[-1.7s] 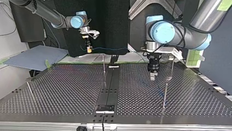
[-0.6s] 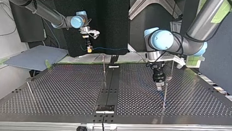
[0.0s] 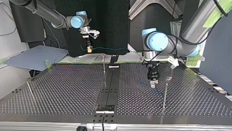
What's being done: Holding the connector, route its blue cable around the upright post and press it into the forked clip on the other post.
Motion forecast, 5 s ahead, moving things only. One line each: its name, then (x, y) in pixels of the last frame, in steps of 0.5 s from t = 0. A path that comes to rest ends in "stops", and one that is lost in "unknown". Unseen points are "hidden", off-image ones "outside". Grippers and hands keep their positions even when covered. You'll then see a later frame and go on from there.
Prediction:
robot's left gripper: (154, 84) (157, 85) (151, 81) (147, 77) (149, 73) (152, 69) (149, 72) (158, 78) (156, 78) (156, 77) (154, 75)

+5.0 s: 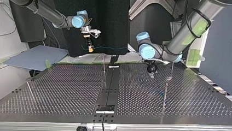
robot's left gripper: (154, 75) (151, 68) (149, 63) (149, 65) (148, 60) (148, 58) (144, 54) (136, 53) (130, 51) (125, 52) (117, 52)

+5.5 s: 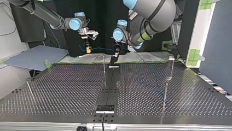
robot's left gripper: (116, 54) (117, 54) (117, 53) (111, 50) (110, 50) (111, 52) (113, 54) (112, 53) (112, 53) (110, 55) (109, 56)
robot's right gripper: (90, 50) (91, 51) (93, 52) (92, 52) (92, 51) (91, 52) (91, 52) (91, 51) (88, 53) (85, 55) (83, 56)

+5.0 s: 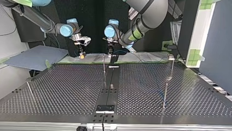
thin blue cable with connector: (136, 56) (135, 56) (135, 58) (134, 59) (133, 60) (133, 60) (133, 60) (133, 59) stops
robot's left gripper: (109, 56) (109, 57) (109, 60) (111, 59) (110, 61) (111, 62) (110, 60) (108, 57) (108, 57) (107, 58) (105, 54)

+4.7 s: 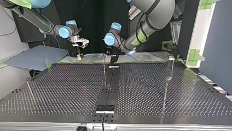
robot's left gripper: (107, 57) (105, 54) (104, 52) (103, 52) (103, 50) (102, 47) (104, 46) (107, 43) (111, 38) (115, 33) (121, 31)

